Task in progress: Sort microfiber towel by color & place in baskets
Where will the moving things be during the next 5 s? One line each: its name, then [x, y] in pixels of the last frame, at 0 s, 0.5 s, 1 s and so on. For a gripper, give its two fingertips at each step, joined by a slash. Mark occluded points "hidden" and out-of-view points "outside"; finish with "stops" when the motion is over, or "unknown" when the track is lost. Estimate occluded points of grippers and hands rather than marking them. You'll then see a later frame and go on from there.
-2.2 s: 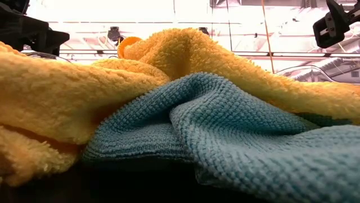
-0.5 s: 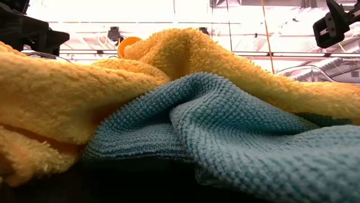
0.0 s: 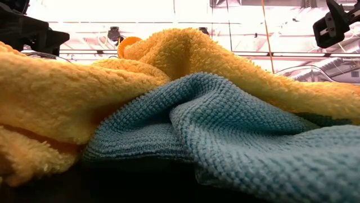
robot's right gripper: outside/[330, 0] outside/[330, 0] outside/[330, 0] outside outside/[305, 7] outside outside/[272, 5] [285, 69]/[281, 68] [280, 96]/[277, 94] [275, 110]/[273, 107] [280, 107]/[280, 107]

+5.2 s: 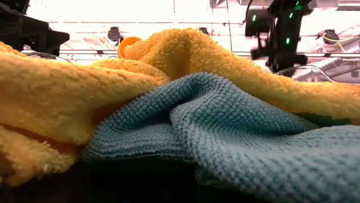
light blue microfiber towel: hidden [277, 50] [292, 25] [322, 45] [317, 68] [304, 78] [317, 86] [318, 84] [315, 79] stops
clear plastic basket: [315, 86] [315, 86] [315, 86] [315, 86] [315, 86] [315, 86] [313, 73] [320, 74] [330, 79] stops
robot's right gripper: [276, 89]/[276, 89] [278, 6]/[278, 6] outside outside [299, 52]/[299, 52] [297, 77]/[296, 77] [289, 112]/[288, 113] [294, 106]/[294, 107] [300, 74]/[289, 84] [271, 72]/[265, 74] [258, 83]/[255, 85]

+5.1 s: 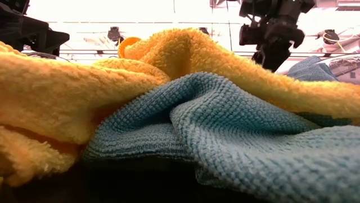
light blue microfiber towel: [312, 78] [312, 78] [316, 80] [317, 83] [306, 86] [306, 79] stops
clear plastic basket: [332, 80] [332, 80] [330, 80] [328, 80] [324, 82] stops
robot's right gripper: [262, 80]/[257, 84] [302, 60]/[288, 72] [320, 77]/[302, 87] [302, 114]/[290, 115] [287, 114]/[279, 113] [287, 68]/[275, 77] [263, 45]/[250, 59] [242, 66]/[231, 74] [246, 109]/[234, 112] [226, 85]/[225, 85] [226, 51]/[226, 51]

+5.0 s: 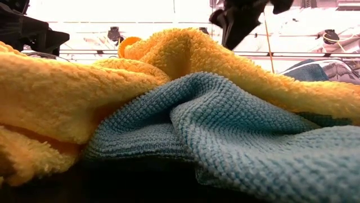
teal microfiber towel: hidden [233, 45] [270, 35] [316, 32] [332, 38] [339, 51] [347, 64] [353, 74] hidden hidden hidden
robot's right gripper: [226, 51]/[226, 51] outside outside outside outside outside outside outside outside outside outside/[344, 66]

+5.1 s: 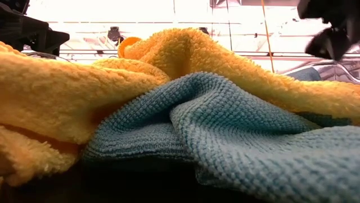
robot's right gripper: [350, 41]/[334, 56] [296, 1]/[282, 17] [262, 16]/[251, 29] [234, 59]/[227, 65] [237, 100]/[230, 102] [216, 79]/[209, 83] [194, 93]/[183, 97] [175, 102]/[171, 102] [175, 113]/[175, 113] [192, 15]/[192, 15] outside

